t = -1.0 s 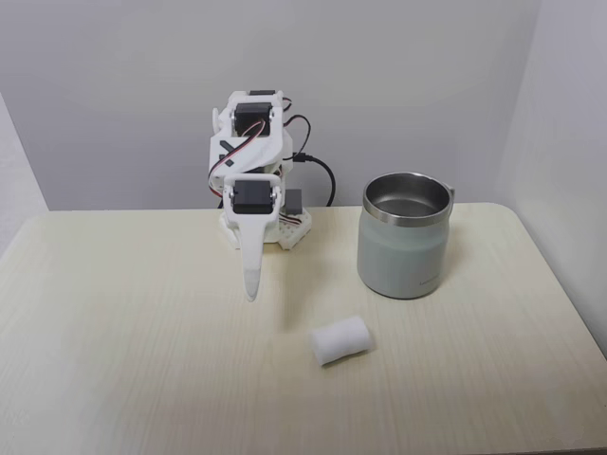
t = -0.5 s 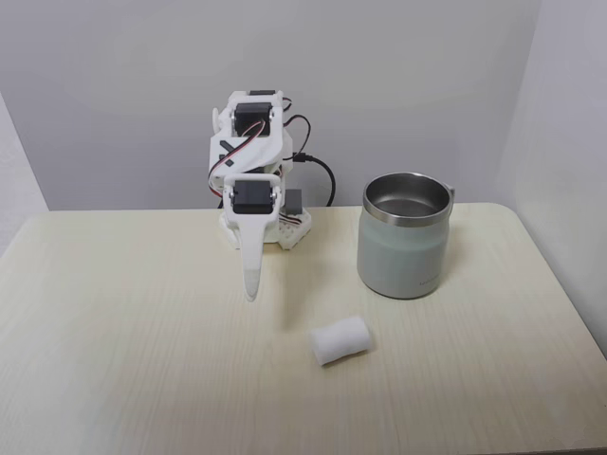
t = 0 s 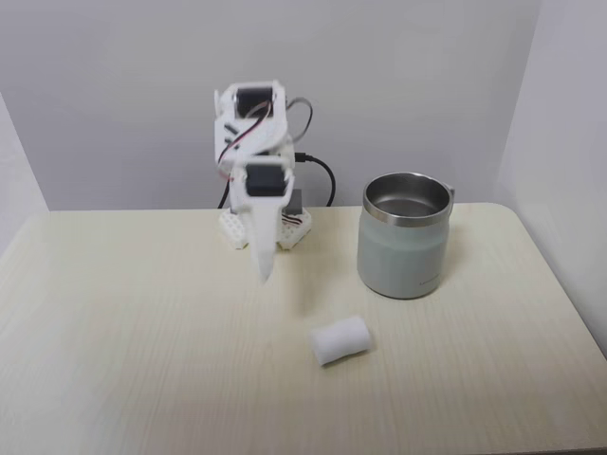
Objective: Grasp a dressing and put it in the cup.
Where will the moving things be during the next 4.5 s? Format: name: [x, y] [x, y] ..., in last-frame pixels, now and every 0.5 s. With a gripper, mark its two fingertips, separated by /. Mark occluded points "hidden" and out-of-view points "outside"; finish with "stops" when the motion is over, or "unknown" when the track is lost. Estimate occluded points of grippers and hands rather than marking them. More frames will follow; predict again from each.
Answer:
white gauze roll: [340, 340] [340, 340] [340, 340] [339, 338] [336, 313] [346, 234] [391, 175] hidden hidden hidden
white robot gripper: [264, 277]/[265, 282] [294, 282]/[313, 298] [325, 308]/[352, 330] [336, 334]/[354, 354] [336, 312]/[354, 326] [341, 234]/[364, 246] [380, 180]/[408, 181] [393, 168]/[427, 163] [399, 165]/[439, 157] [403, 163]/[448, 152]

